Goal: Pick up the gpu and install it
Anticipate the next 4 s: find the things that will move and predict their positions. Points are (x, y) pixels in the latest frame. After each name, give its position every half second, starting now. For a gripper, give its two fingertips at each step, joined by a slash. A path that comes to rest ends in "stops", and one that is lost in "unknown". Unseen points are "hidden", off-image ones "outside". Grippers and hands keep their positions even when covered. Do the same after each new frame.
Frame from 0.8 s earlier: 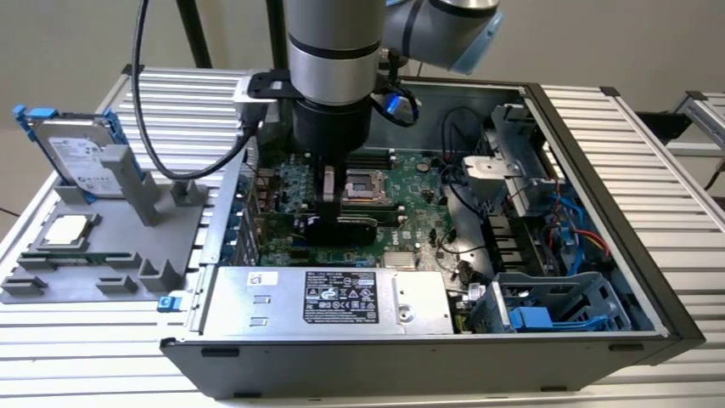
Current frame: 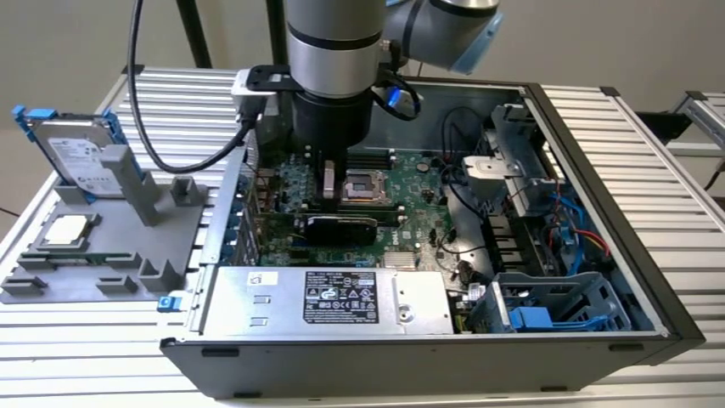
gripper: (332, 209)/(332, 209) (332, 207)/(332, 207) (333, 204)/(333, 204) (333, 202)/(333, 202) (333, 199)/(333, 199) (333, 197)/(333, 197) (333, 194)/(333, 194) stops

